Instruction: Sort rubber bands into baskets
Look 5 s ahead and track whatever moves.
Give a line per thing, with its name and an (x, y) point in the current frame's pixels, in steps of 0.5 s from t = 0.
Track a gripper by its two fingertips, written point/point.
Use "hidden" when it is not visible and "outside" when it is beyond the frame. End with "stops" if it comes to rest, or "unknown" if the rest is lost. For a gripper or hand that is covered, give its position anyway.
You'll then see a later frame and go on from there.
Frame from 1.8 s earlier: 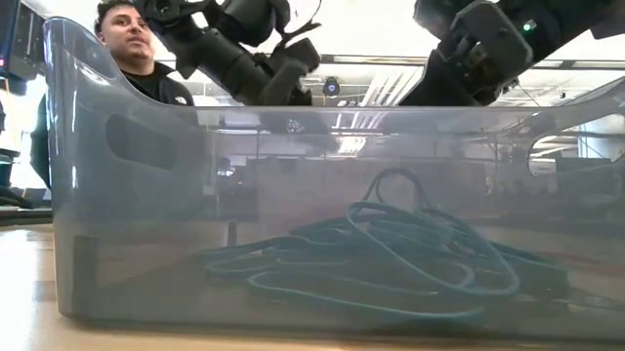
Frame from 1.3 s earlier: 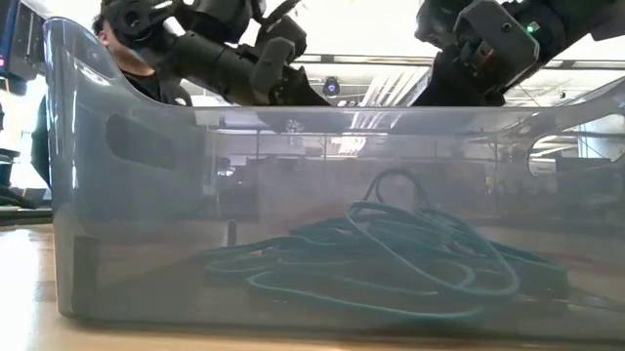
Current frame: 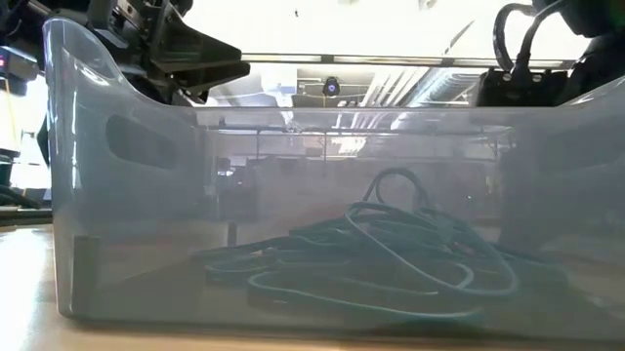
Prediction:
robot's left gripper: (252, 49)/(245, 36) (253, 49)/(246, 36) (252, 50)/(245, 37) (250, 58)/(243, 47) (249, 64)/(241, 52) (233, 84)/(224, 75) (213, 111)/(204, 105) (138, 153)/(120, 147) (151, 185)/(118, 189) (160, 212)/(124, 219) (135, 215)/(134, 215)
robot's right gripper: (509, 254)/(504, 252) (458, 200)/(458, 200) (363, 105)/(363, 105) (328, 159)/(328, 158) (319, 193)/(320, 192) (320, 144)/(324, 141) (364, 116)/(364, 116) (409, 70)/(409, 70) (413, 68)/(413, 68) stops

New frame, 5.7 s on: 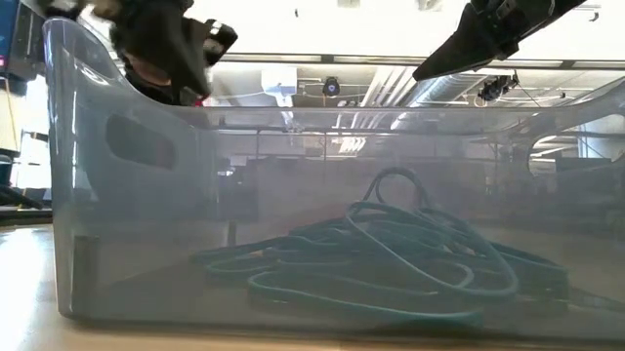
robot's left gripper: (211, 77)/(210, 77) (289, 45)/(289, 45) (304, 65)/(304, 65) (285, 61)/(285, 61) (253, 103)/(253, 103) (235, 162)/(235, 162) (229, 213)/(221, 214) (237, 217)/(232, 220) (222, 213)/(222, 213) (246, 129)/(246, 129) (303, 66)/(303, 66)

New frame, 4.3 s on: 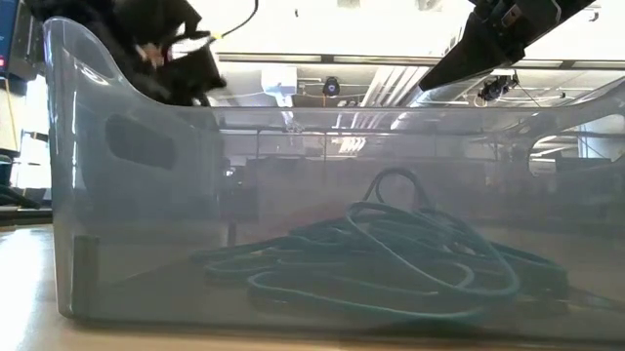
red rubber band: hidden (275, 111) (320, 115) (334, 132) hidden hidden hidden hidden hidden hidden hidden
robot's left gripper: (226, 167)/(226, 167) (287, 82)/(287, 82) (321, 87)/(321, 87) (341, 82)/(341, 82) (345, 138)/(345, 138) (342, 150)/(343, 150) (334, 109)/(336, 104) (284, 81)/(283, 72) (255, 81)/(251, 71) (252, 83)/(249, 74) (252, 85)/(248, 76)
robot's right gripper: (423, 84)/(423, 84) (423, 84)/(423, 84) (423, 84)/(423, 84) (423, 85)/(423, 85) (423, 86)/(423, 86) (424, 87)/(424, 87) (427, 91)/(427, 91) (438, 94)/(438, 94) (543, 126)/(543, 126) outside outside

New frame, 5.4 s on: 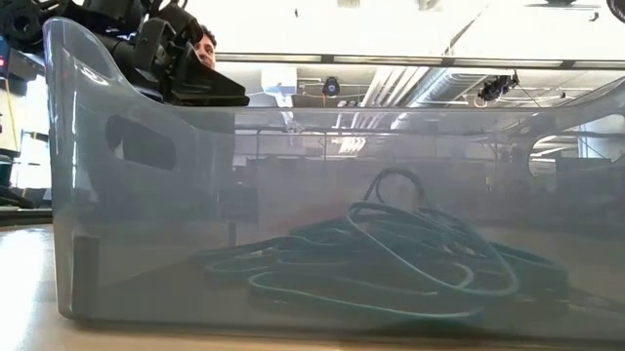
red rubber band: hidden hidden hidden hidden hidden (345, 149) (329, 182) hidden hidden hidden hidden
robot's left gripper: (252, 85)/(248, 76) (249, 94)/(245, 85) (249, 92)/(246, 82) (250, 91)/(247, 82) (250, 91)/(247, 81) (250, 91)/(247, 81) (249, 92)/(246, 82) (248, 94)/(245, 85) (249, 91)/(246, 81) (255, 74)/(253, 63) (259, 57)/(258, 50)
robot's right gripper: outside outside outside (443, 115)/(443, 115) (336, 105)/(336, 105) (343, 129)/(343, 129) (333, 158)/(333, 158) (326, 191)/(326, 191) (311, 168)/(311, 167) (358, 115)/(358, 115) (414, 113)/(414, 113)

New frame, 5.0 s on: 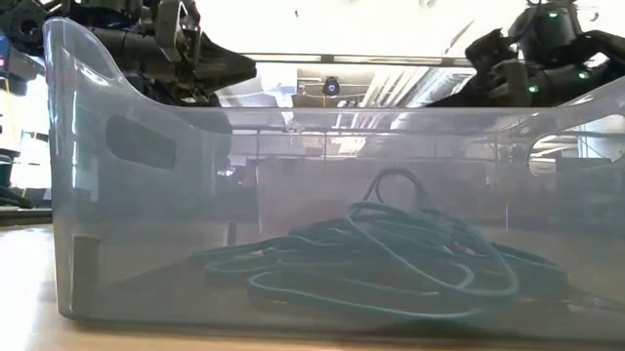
robot's left gripper: (259, 57)/(258, 50) (242, 69)/(242, 69) (203, 74)/(203, 74) (184, 76)/(184, 76) (172, 83)/(172, 83) (172, 84)/(172, 84) stops
robot's right gripper: (414, 113)/(414, 113) (440, 122)/(440, 122) (444, 125)/(444, 125) (453, 121)/(453, 121) (465, 116)/(465, 116) (475, 92)/(475, 92) (474, 110)/(474, 110) stops

